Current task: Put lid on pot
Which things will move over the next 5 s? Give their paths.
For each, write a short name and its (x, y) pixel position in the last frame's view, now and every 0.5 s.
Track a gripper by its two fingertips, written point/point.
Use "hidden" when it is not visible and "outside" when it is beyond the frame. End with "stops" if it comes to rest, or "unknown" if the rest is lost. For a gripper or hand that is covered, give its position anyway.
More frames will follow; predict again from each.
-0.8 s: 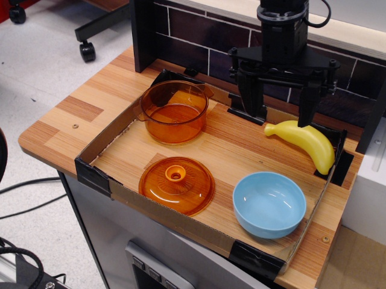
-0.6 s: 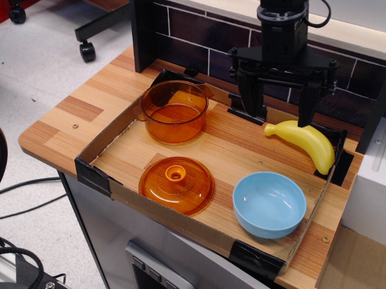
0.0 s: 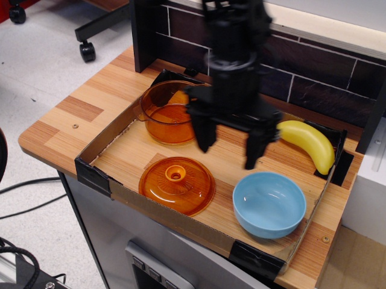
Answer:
orange transparent lid: (177, 185) (177, 185) (177, 185) (177, 185) (173, 183) (178, 160) (180, 138) (178, 116) (177, 102) stops
black robot gripper: (204, 151)/(249, 169) (160, 162)/(200, 182) (153, 164)/(191, 182) (151, 166)/(188, 184) (159, 175)/(179, 184) (162, 149)/(184, 158) (163, 126)/(187, 133) (162, 108)/(184, 113) (162, 95)/(184, 98) (163, 92)/(184, 96) (153, 84)/(188, 89)

